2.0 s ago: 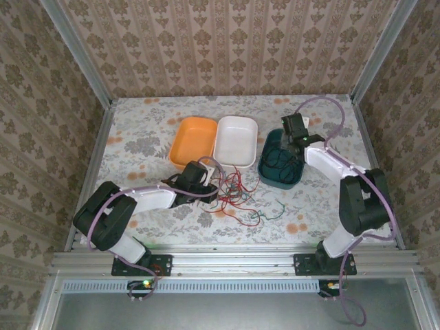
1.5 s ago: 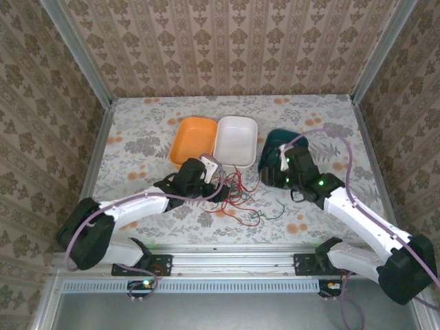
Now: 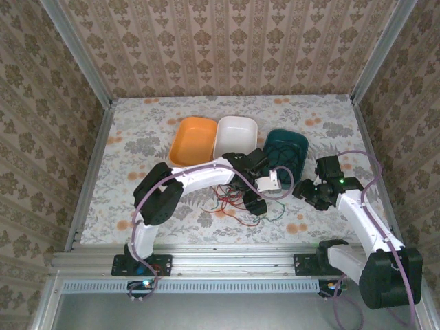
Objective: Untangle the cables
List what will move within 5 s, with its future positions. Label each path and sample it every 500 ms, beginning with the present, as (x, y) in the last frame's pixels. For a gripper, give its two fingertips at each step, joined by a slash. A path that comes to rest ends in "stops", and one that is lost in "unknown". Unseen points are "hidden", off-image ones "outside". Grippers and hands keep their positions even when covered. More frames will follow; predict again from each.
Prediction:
green cable: (268, 212) hidden hidden hidden (258, 157) (250, 155) (235, 151) (239, 148) stops
robot's left gripper: (262, 197)/(266, 212) (260, 210)/(263, 222) (262, 205)/(262, 205) (264, 199)/(264, 199) (249, 192)/(254, 201) (199, 146)/(220, 151) (195, 164)/(216, 168) (216, 177)/(233, 186) (226, 177)/(239, 184) (229, 183)/(238, 187) (231, 184)/(234, 186)
robot's right gripper: (297, 193)/(309, 200) (297, 193)/(310, 200) (284, 190)/(294, 195) (275, 178)/(276, 178) (273, 158)/(274, 159) (257, 128)/(257, 128) (241, 132)/(250, 135) (251, 170)/(260, 170) (244, 195)/(251, 195) (241, 198)/(248, 198) (239, 205)/(246, 202)

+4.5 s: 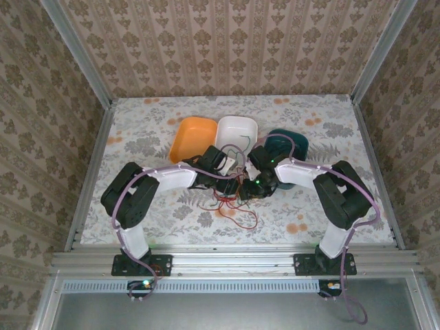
green cable: (239, 194) (239, 193) (240, 192) (253, 186) (268, 177) (259, 180) (251, 185) (253, 181) (251, 181) (248, 183) (247, 184)
green cable: (233, 189) (234, 189) (234, 189) (243, 186) (251, 182) (249, 183) (245, 185) stops
red cable: (233, 186) (234, 186) (234, 186) (240, 185) (248, 183) (246, 185) (242, 189) (240, 189) stops
red cable: (230, 208) (234, 208) (237, 209) (245, 205) (254, 199) (252, 201) (247, 205) (246, 204) stops
robot's left gripper: (229, 183)/(238, 187) (231, 184)/(234, 186) (233, 186)/(233, 186) (236, 186)/(236, 186) (237, 187)/(237, 187) (233, 187)/(235, 189) (225, 186)/(237, 196) (235, 193)/(242, 199) (235, 191)/(235, 192) stops
robot's right gripper: (241, 198)/(248, 198) (239, 205)/(246, 202) (245, 202)/(245, 201) (264, 184)/(265, 183) (286, 174)/(287, 174) (277, 178)/(278, 178) (258, 190)/(259, 189) (261, 183)/(261, 183) (275, 166)/(275, 166) (287, 146)/(288, 146) (246, 192)/(253, 191)

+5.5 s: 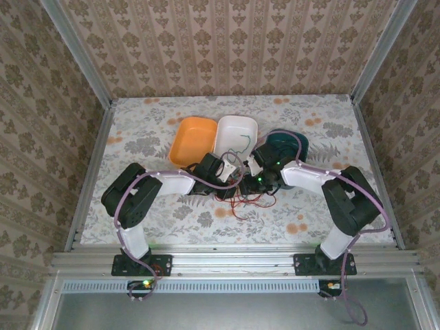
green cable: (246, 184) (246, 181) (261, 167) (270, 157) (280, 146) (284, 140) (271, 152) (260, 158) (251, 154) (251, 151) (254, 146)
green cable: (244, 184) (243, 183) (250, 175) (259, 173) (266, 168) (270, 163) (258, 173) (242, 208) (240, 215) stops
red cable: (238, 189) (238, 188) (243, 184) (244, 183) (247, 179) (247, 170) (237, 167) (230, 179) (221, 190) stops
red cable: (247, 201) (249, 201) (247, 205) (247, 204) (247, 200) (244, 199) (239, 204) (231, 209) stops
robot's left gripper: (237, 192)/(237, 192) (237, 192)/(237, 192) (239, 190)/(240, 191) (239, 191)/(240, 191) (239, 191)/(239, 191) (238, 191)/(238, 191) (227, 195)/(227, 196) (218, 197)/(218, 197) (223, 178)/(234, 186) (247, 187)/(254, 196) (253, 193)/(253, 193)
robot's right gripper: (241, 191)/(246, 190) (245, 181)/(245, 181) (273, 157)/(273, 157) (285, 142)/(285, 142) (303, 128)/(303, 128) (310, 123)/(311, 123) (278, 142)/(278, 141) (267, 151)/(267, 150) (257, 151)/(257, 151) (257, 146)/(257, 146) (260, 139)/(260, 139)

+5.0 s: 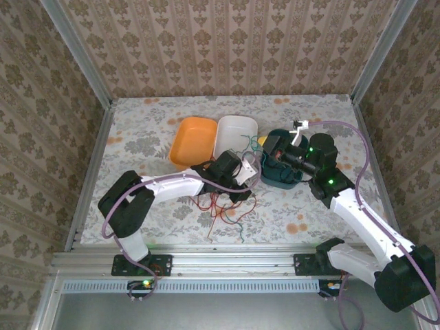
green cable: (254, 146) (243, 132) (233, 130) (233, 142) (237, 141) (240, 137) stops
green cable: (240, 215) (233, 212) (230, 210) (230, 210) (230, 210) (230, 210) (230, 210) (230, 208) (239, 167) (242, 137) (238, 137)
red cable: (229, 210) (223, 210) (219, 209) stops
robot's left gripper: (252, 193)/(253, 193) (236, 197)/(236, 197) (226, 185)/(226, 185) (223, 185)/(223, 185) (222, 185)/(223, 185) (222, 185)/(222, 185) (221, 185)/(221, 185) stops
robot's right gripper: (260, 139)/(260, 139) (255, 129)/(255, 129) (228, 110)/(228, 110) (230, 143)/(231, 143) (231, 148)/(236, 148) (240, 148)/(249, 146) (229, 221)/(235, 215) (235, 221)/(236, 221) (245, 187)/(246, 187) (258, 156)/(258, 156) (247, 139)/(248, 139)

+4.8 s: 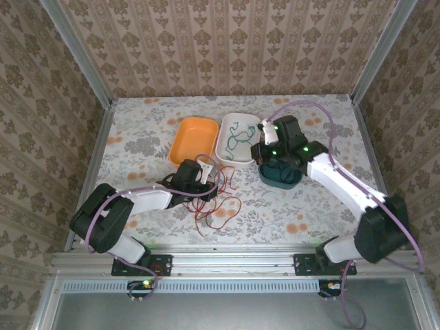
red cable: (213, 188) (213, 186) (213, 184) (213, 181) (217, 177) (221, 172) (224, 170) (225, 171) (224, 165) (222, 152) (221, 141)
robot's left gripper: (219, 188)/(219, 188) (219, 187)/(219, 187) (218, 185)/(218, 185) (229, 172)/(229, 172) (225, 146)/(226, 146) (226, 147)/(226, 148) (229, 161)/(229, 161) (233, 166)/(233, 166) (226, 161)/(227, 161) (216, 150)/(216, 150) (208, 123)/(208, 124)
robot's right gripper: (251, 150)/(252, 150) (242, 142)/(245, 141) (257, 142)/(266, 142) (288, 156)/(298, 158) (300, 152)/(310, 155) (295, 153)/(304, 156) (245, 174)/(252, 173) (233, 172)/(241, 171) (237, 169)/(245, 169) (241, 168)/(249, 167) (262, 161)/(270, 161)

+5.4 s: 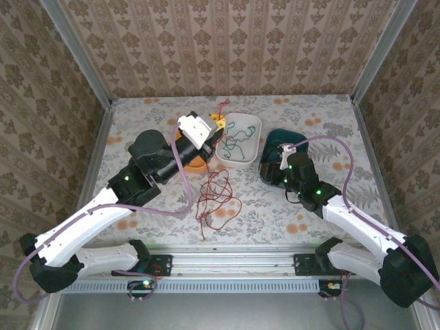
red cable: (218, 141) (234, 148) (247, 153) (203, 131) (199, 131) (196, 138) (176, 129) (151, 105) (159, 98) (188, 116) (206, 129)
robot's left gripper: (221, 117)/(221, 117) (241, 133)/(241, 133) (247, 140)/(247, 141) (195, 101)/(195, 101) (193, 99)/(193, 99) (195, 110)/(195, 110) (172, 105)/(172, 105) (117, 84)/(117, 84) (159, 71)/(159, 71) (190, 78)/(190, 78) (197, 118)/(198, 118)
robot's right gripper: (261, 165)/(269, 165) (225, 176)/(232, 173) (223, 179)/(231, 177) (233, 178)/(241, 177) (220, 173)/(227, 170) (218, 196)/(225, 192) (219, 196)/(226, 192) (219, 196)/(226, 192) (225, 187)/(233, 183) (239, 169)/(248, 166) (242, 173)/(252, 171)

